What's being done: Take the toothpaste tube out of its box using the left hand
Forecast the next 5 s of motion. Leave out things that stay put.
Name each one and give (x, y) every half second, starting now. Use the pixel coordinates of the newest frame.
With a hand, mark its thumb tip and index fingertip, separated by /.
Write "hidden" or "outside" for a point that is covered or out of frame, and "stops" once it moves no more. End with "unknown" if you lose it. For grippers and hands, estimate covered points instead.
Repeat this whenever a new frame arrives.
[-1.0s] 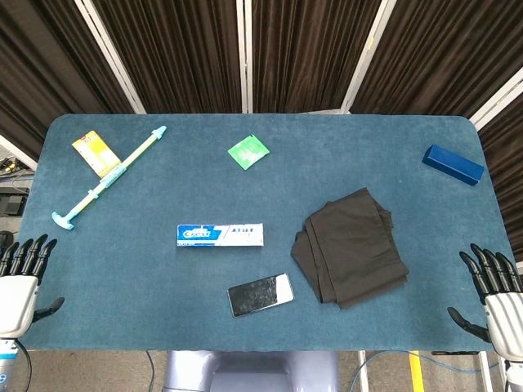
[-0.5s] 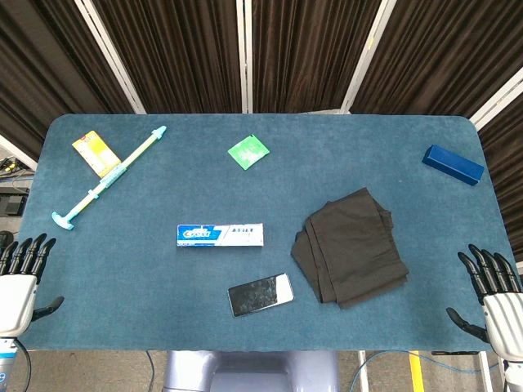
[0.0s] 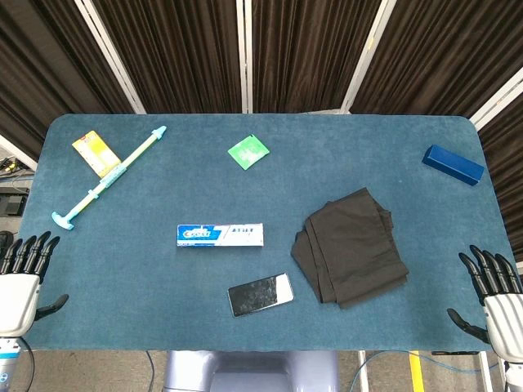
blue and white toothpaste box: (220, 235) (220, 235) (220, 235) (220, 235) (220, 235) (220, 235) (217, 233) (202, 222) (180, 207) (158, 191) (146, 181)
left robot hand: (67, 296)/(59, 238) (93, 278)/(87, 220) (142, 257)/(150, 209) (181, 252)/(193, 210) (200, 253)/(210, 214) (204, 251)/(215, 218) (200, 247)/(211, 217) (181, 237)/(194, 206) (161, 222)/(169, 192) (136, 206)/(149, 174) (129, 197)/(146, 167)
right robot hand: (449, 310)/(460, 254) (448, 309)/(461, 252) (458, 306)/(477, 249) (467, 303)/(490, 245) (475, 301)/(501, 243) (479, 299)/(508, 241) (481, 299)/(510, 241) (480, 299)/(508, 241) (474, 301)/(499, 243) stops

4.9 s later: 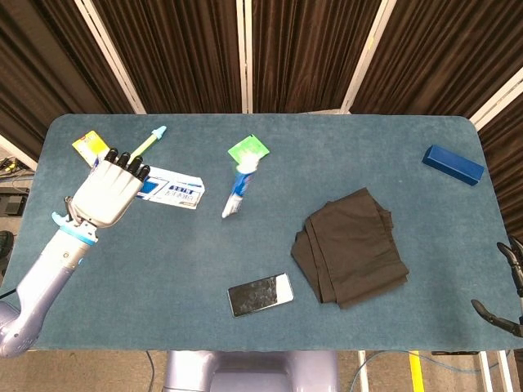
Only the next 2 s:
blue and white toothpaste box: (148, 182) (146, 184) (168, 215) (174, 235) (172, 241)
blue and white toothpaste tube: (240, 185) (241, 167) (242, 170) stops
left robot hand: (131, 198)/(148, 168) (128, 200)/(143, 169) (148, 230)/(159, 200) (157, 254)/(167, 213) (134, 267)/(137, 216)
right robot hand: (472, 301)/(498, 243) (471, 301)/(496, 244) (470, 302)/(494, 245) (469, 302)/(493, 245) (466, 303)/(487, 245)

